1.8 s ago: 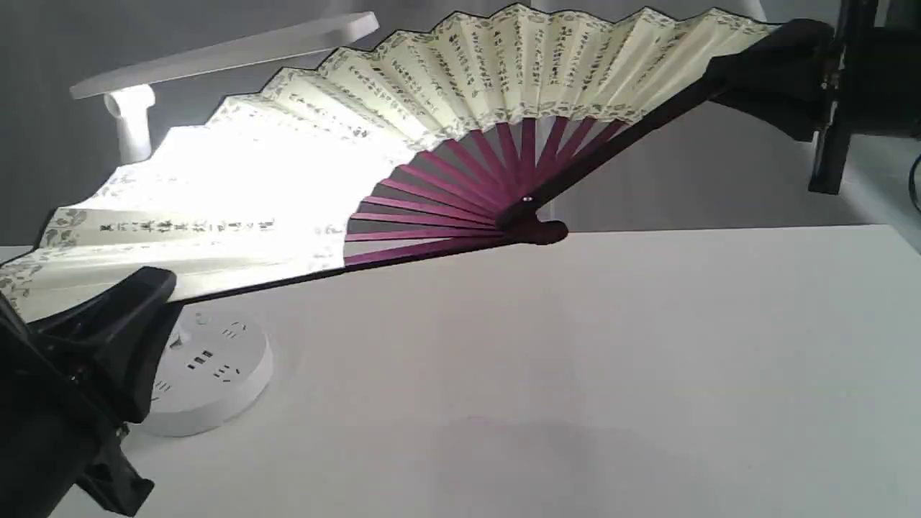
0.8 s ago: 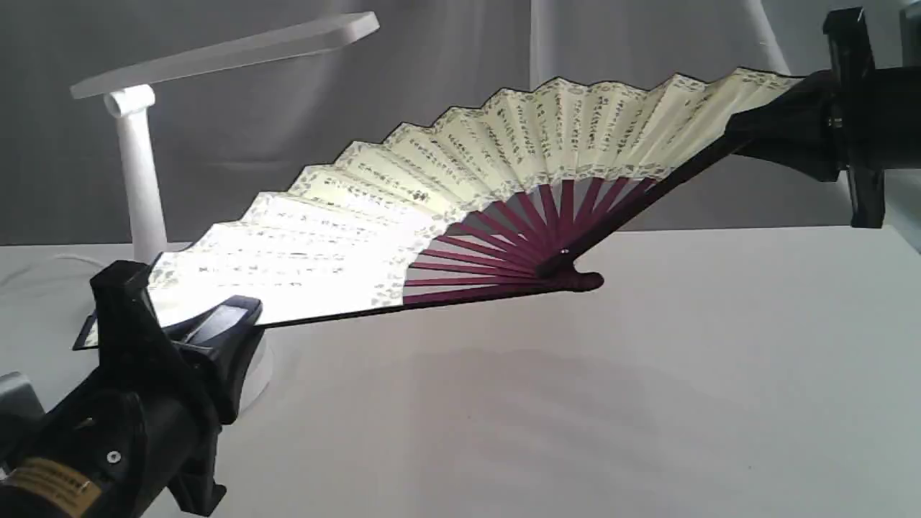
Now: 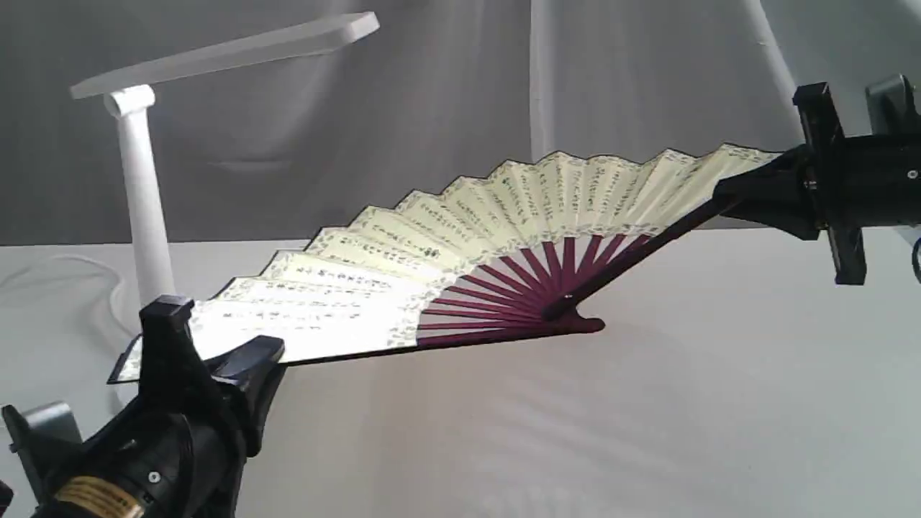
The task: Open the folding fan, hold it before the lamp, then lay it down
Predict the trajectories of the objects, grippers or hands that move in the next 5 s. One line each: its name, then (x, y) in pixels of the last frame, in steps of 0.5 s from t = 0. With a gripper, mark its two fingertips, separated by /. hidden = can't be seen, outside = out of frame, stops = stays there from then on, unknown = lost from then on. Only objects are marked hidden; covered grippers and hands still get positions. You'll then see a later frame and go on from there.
paper folding fan: (468, 260) (485, 258) (489, 290) (494, 299) (511, 318) (504, 329) (518, 342) (526, 354) (537, 370) (541, 375) (545, 380)
robot's left gripper: (281, 355)/(280, 353) (312, 351)/(311, 348) (319, 368)/(319, 366) (332, 358)/(332, 355) (342, 383)/(342, 380) (343, 389)/(343, 387) (368, 406)/(368, 404) (369, 436)/(370, 429) (385, 473)/(397, 401) (398, 504)/(412, 427) (375, 504)/(405, 428)
robot's right gripper: (711, 202)/(715, 213) (721, 202)/(725, 212) (718, 244)/(724, 256) (714, 264)/(733, 291) (712, 273)/(746, 313) (724, 289)/(769, 330) (724, 289)/(771, 331) (724, 289)/(772, 331) (723, 290)/(770, 332) (721, 293)/(768, 335) (719, 295)/(765, 338)

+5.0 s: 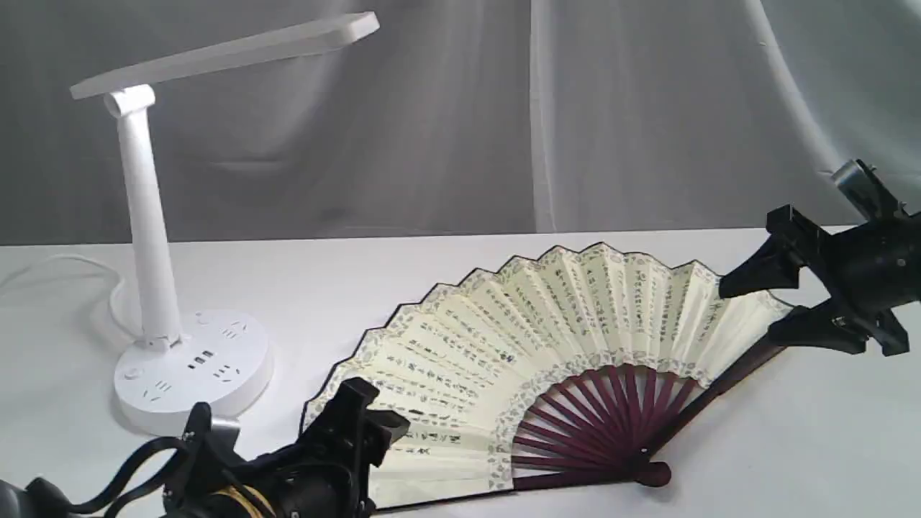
robot's left gripper: (375, 504)/(405, 428) (307, 425)/(339, 387) (133, 366)/(134, 366) outside (44, 456)/(44, 456) (48, 449)/(48, 449) outside outside outside outside outside
robot's right gripper: (719, 295)/(765, 338) (695, 313)/(738, 348) (678, 371)/(724, 386) (790, 374)/(832, 378) (857, 397)/(880, 395) (899, 453)/(916, 453) outside outside outside outside outside

